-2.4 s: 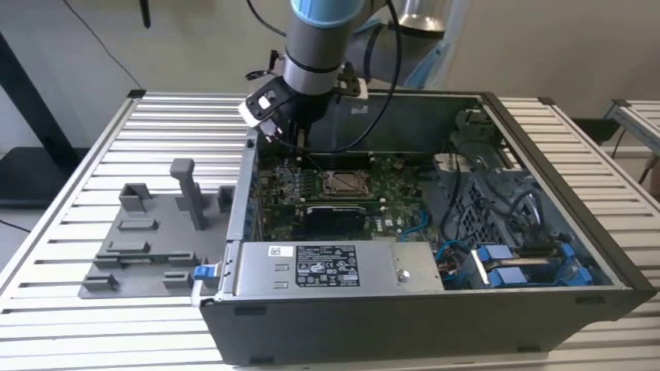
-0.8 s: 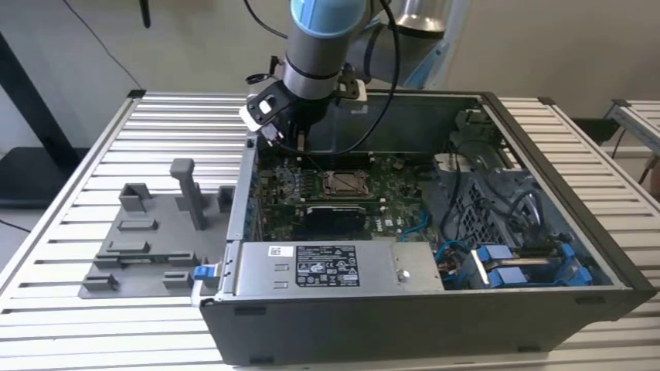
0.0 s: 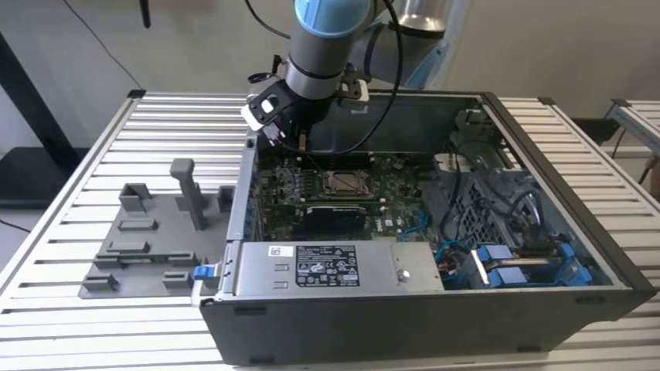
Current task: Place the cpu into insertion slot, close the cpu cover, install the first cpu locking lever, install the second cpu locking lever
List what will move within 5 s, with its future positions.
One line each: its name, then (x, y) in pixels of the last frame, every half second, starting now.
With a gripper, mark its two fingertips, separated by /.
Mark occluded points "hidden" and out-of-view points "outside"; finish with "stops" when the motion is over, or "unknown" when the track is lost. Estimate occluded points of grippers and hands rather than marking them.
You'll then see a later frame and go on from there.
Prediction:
metal cpu locking lever: (313, 162) (314, 161) (316, 160) (317, 160) (319, 159) (322, 158) (324, 158) (327, 158) (331, 158) (335, 159) (337, 160)
gripper: (291, 153)/(291, 153) (291, 152)/(291, 152) (293, 151)/(293, 151) (296, 151)/(296, 151) (300, 151)/(300, 150) (304, 150)/(304, 150) (308, 148)/(308, 148) (312, 146)/(312, 146) (317, 144)/(317, 144) (322, 143)/(322, 143) (326, 142)/(326, 142)

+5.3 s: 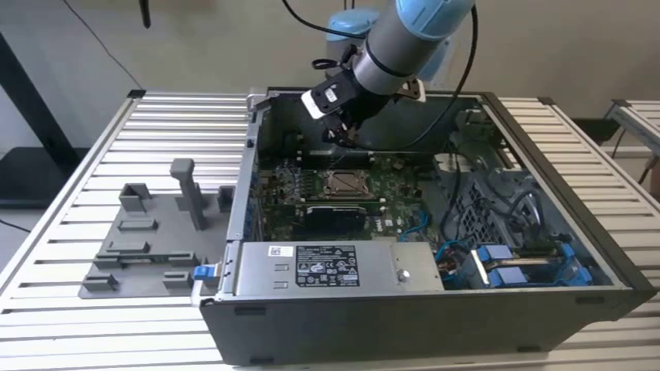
gripper: (327, 142)/(327, 142) (327, 142)/(327, 142) (327, 142)/(327, 142) (328, 143)/(328, 143) (331, 145)/(331, 145) stops

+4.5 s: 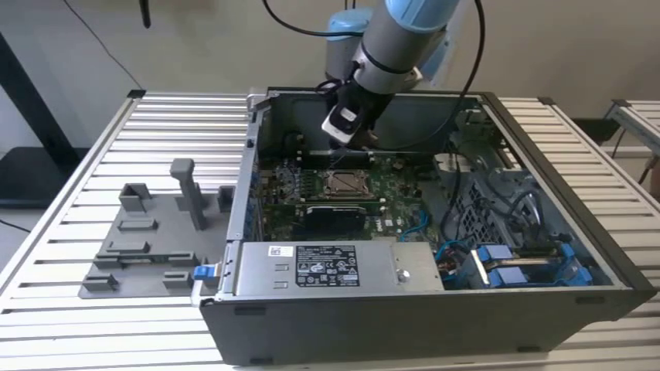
gripper: (335, 148)/(335, 148) (334, 149)/(334, 148) (336, 150)/(336, 150) (338, 152)/(338, 152) (340, 153)/(339, 153) (342, 155)/(342, 155) (344, 156)/(344, 156) (345, 157)/(344, 157) (344, 158)/(344, 158) (342, 159)/(341, 159) (336, 159)/(336, 159)

